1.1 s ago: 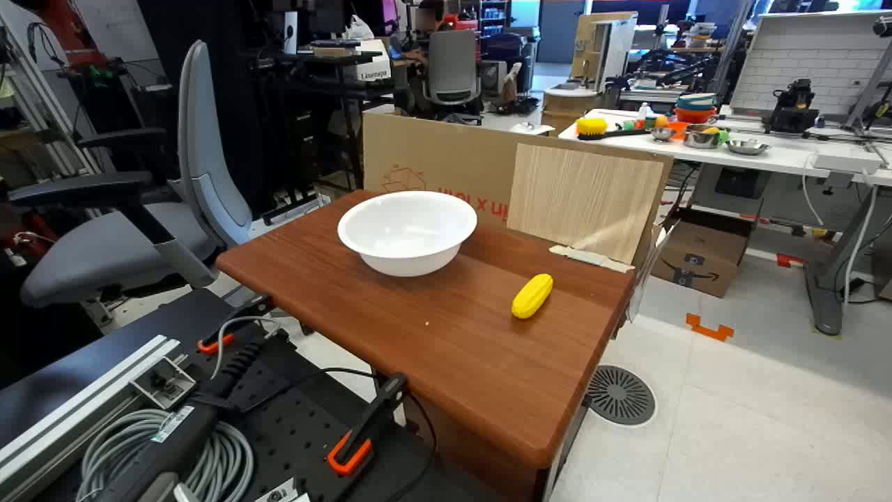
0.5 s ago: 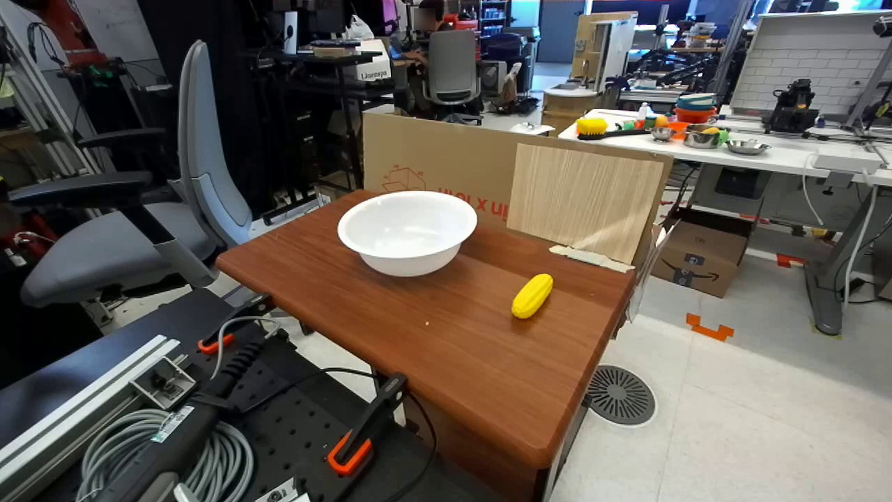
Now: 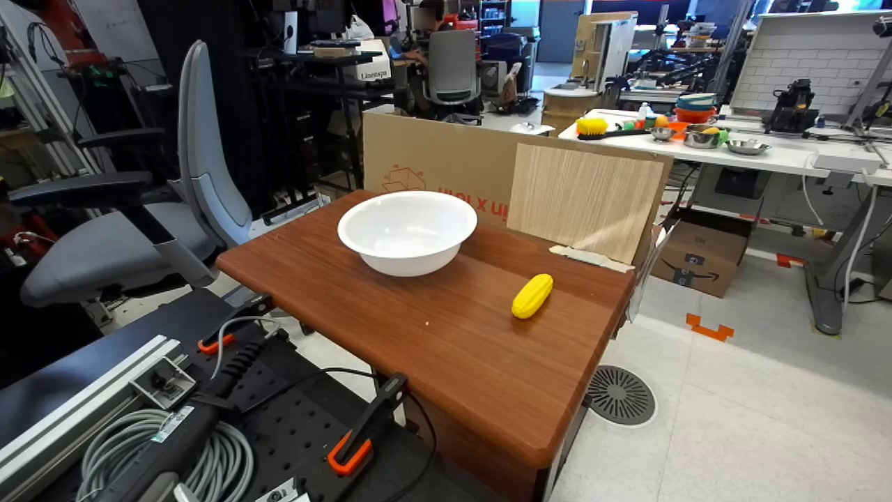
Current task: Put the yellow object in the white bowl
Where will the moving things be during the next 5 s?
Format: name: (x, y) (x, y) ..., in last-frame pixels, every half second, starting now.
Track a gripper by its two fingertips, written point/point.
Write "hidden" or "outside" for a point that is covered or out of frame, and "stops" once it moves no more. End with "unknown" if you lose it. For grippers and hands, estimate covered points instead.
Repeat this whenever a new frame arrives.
gripper: outside outside (459, 47)/(417, 45) (509, 108)/(472, 92) (516, 112)/(480, 96) (545, 177)/(519, 155) (565, 263)/(536, 238) (567, 255)/(533, 239) (573, 277)/(538, 259) (568, 279)/(536, 259) (552, 280)/(523, 258)

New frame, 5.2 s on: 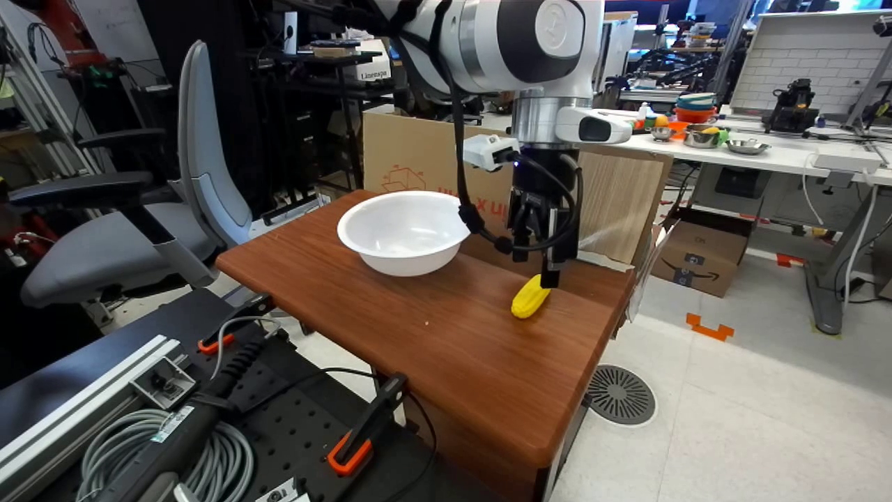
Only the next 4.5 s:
yellow toy corn: (532, 296) (533, 296) (538, 292) (534, 245) (482, 169) (430, 159) (440, 194) (439, 212) (412, 227) (393, 247)
gripper: (548, 287)/(521, 264) (553, 309)/(530, 283) (554, 309)/(546, 297) (559, 265)/(553, 256) (501, 152)/(494, 143) (444, 157)/(438, 149) (463, 221)/(458, 213) (453, 216)/(446, 210) (431, 212)/(424, 206) (435, 214)/(417, 200)

